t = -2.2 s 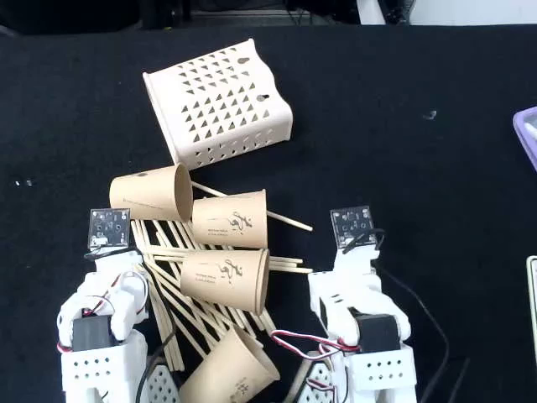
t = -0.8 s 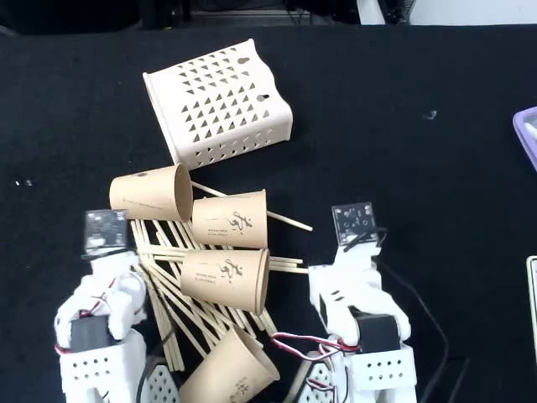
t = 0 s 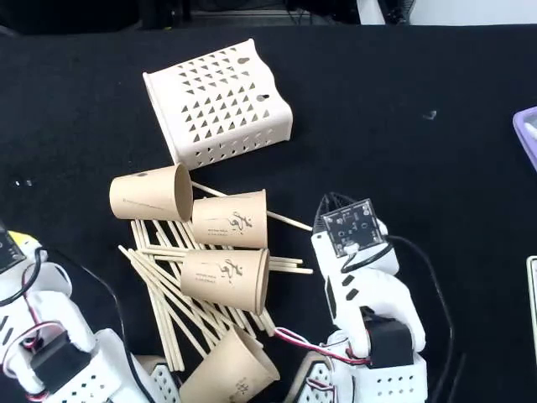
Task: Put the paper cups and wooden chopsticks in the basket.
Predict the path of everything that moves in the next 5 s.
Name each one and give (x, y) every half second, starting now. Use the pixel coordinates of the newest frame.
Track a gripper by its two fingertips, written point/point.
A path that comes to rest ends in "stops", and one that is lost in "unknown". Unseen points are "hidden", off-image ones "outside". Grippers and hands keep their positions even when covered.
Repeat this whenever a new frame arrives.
beige plastic basket: (220, 104) (220, 104) (220, 104) (220, 104) (220, 104) (220, 104) (208, 99) (188, 91) (144, 92) (128, 94) (128, 94)
left gripper: (17, 234)/(8, 239) (5, 259)/(0, 263) (15, 219)/(0, 227) (52, 142)/(19, 154) (93, 120)/(67, 129) (133, 98)/(115, 104) (141, 91)/(129, 96) (128, 93)/(119, 100) (106, 112)/(100, 118) (48, 90)/(43, 96) (101, 69)/(88, 88)
right gripper: (326, 196)/(333, 193) (329, 199)/(336, 196) (346, 192)/(354, 190) (360, 175)/(368, 174) (350, 165)/(358, 163) (340, 154)/(349, 152) (335, 150)/(343, 148) (332, 150)/(341, 147) (326, 150)/(334, 147) stops

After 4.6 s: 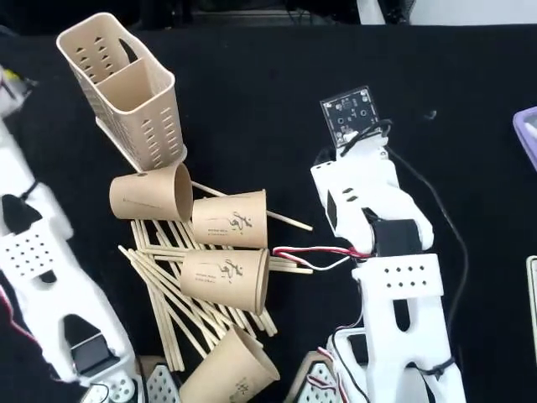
beige plastic basket: (128, 94) (128, 94) (128, 94) (206, 84) (233, 97) (246, 104) (249, 111) (251, 112) (250, 108) (240, 104) (222, 99)
left gripper: (35, 83)/(30, 88) (117, 65)/(102, 88) (137, 94)/(128, 105) (186, 99)/(178, 99) (213, 109)/(205, 104) (227, 115)/(220, 108) (238, 115)/(218, 104) (235, 113)/(204, 107) (219, 112)/(196, 112) (199, 100)/(190, 98) (180, 72)/(171, 74)
right gripper: (323, 150)/(331, 148) (323, 152)/(331, 149) (323, 153)/(331, 150) (364, 143)/(394, 141) (331, 101)/(364, 99) (310, 91)/(338, 90) (305, 97)/(325, 97) (310, 96)/(324, 96) (310, 92)/(321, 91) (297, 92)/(308, 91) (280, 101)/(291, 100)

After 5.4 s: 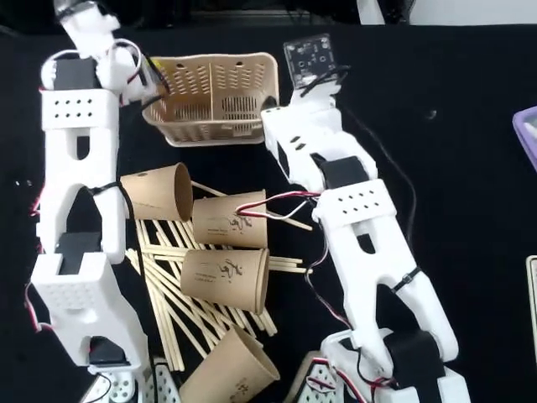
beige plastic basket: (211, 98) (211, 89) (211, 79) (204, 84) (204, 107) (220, 114) (235, 120) (240, 122) (237, 125) (235, 133) (235, 138)
left gripper: (164, 66)/(156, 72) (166, 60)/(156, 65) (168, 53)/(157, 59) (159, 76)/(148, 79) (156, 97)/(144, 97) (170, 103)/(158, 102) (184, 110)/(172, 108) (186, 111)/(175, 109) (184, 113)/(172, 111) (183, 119)/(171, 117) (183, 120)/(171, 119)
right gripper: (269, 97)/(280, 96) (267, 66)/(278, 65) (264, 34)/(275, 35) (262, 45)/(278, 45) (268, 82)/(294, 79) (268, 98)/(300, 93) (268, 113)/(306, 106) (283, 106)/(317, 105) (292, 109)/(309, 109) (294, 122)/(305, 121) (293, 130)/(304, 129)

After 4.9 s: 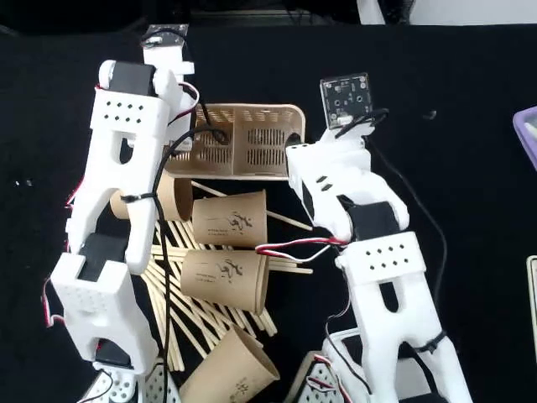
beige plastic basket: (235, 140) (235, 128) (235, 120) (234, 117) stops
brown paper cup: (231, 220) (231, 220) (231, 220) (231, 220) (231, 220) (231, 220) (230, 219) (223, 210) (252, 197) (315, 200) (348, 196)
left gripper: (183, 124)/(171, 123) (184, 101)/(172, 102) (180, 83)/(169, 88) (173, 68)/(163, 78) (91, 88)/(84, 97) (53, 189)/(48, 195) (92, 253)/(88, 259) (100, 259)/(96, 265) stops
right gripper: (294, 133)/(305, 132) (292, 119)/(304, 117) (293, 110)/(311, 108) (296, 106)/(324, 103) (282, 148)/(314, 139) (244, 203)/(274, 192) (241, 212)/(264, 205) (232, 226)/(245, 216) (262, 215)/(274, 207) (320, 215)/(332, 208) (347, 209)/(358, 202)

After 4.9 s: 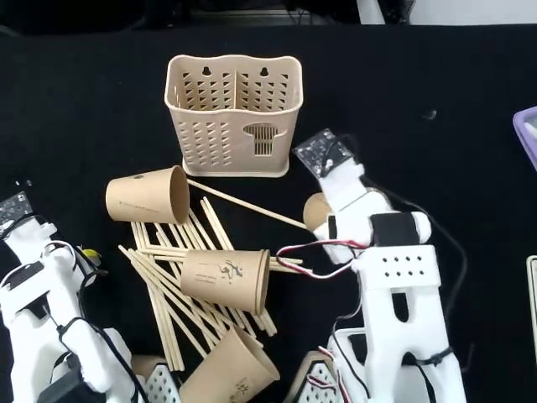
brown paper cup: (334, 214) (403, 122) (295, 38) (272, 71) (265, 92) stops
brown paper cup: (226, 279) (226, 279) (226, 279) (226, 279) (226, 279) (226, 279) (226, 279) (217, 275) (203, 268) (227, 252) (262, 234)
right gripper: (337, 227)/(349, 220) (386, 139)/(394, 131) (280, 60)/(289, 50) (270, 91)/(274, 81) (262, 97)/(275, 74) (257, 131)/(279, 105) (252, 238)/(262, 205) (240, 276)/(247, 242) (223, 266)/(231, 236) (249, 254)/(258, 232) (286, 240)/(294, 228)

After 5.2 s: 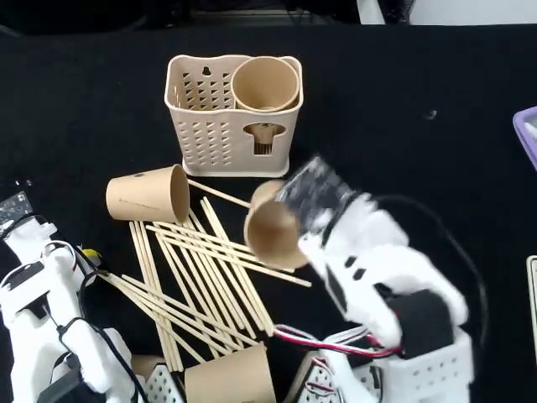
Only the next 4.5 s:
brown paper cup: (276, 227) (262, 93) (265, 71) (265, 78) (265, 83) stops
left gripper: (102, 257)/(97, 264) (102, 257)/(97, 264) (102, 257)/(97, 264) (102, 257)/(97, 264) (102, 257)/(97, 264) (102, 257)/(97, 264) (102, 257)/(97, 264) (99, 256)/(95, 264) (94, 256)/(90, 263) (90, 255)/(86, 263)
right gripper: (300, 235)/(309, 227) (295, 72)/(307, 69) (296, 47)/(306, 43) (288, 55)/(311, 48) (261, 121)/(292, 104) (267, 262)/(287, 229) (255, 332)/(258, 288) (248, 343)/(245, 296) (248, 330)/(247, 283) (251, 323)/(247, 278)

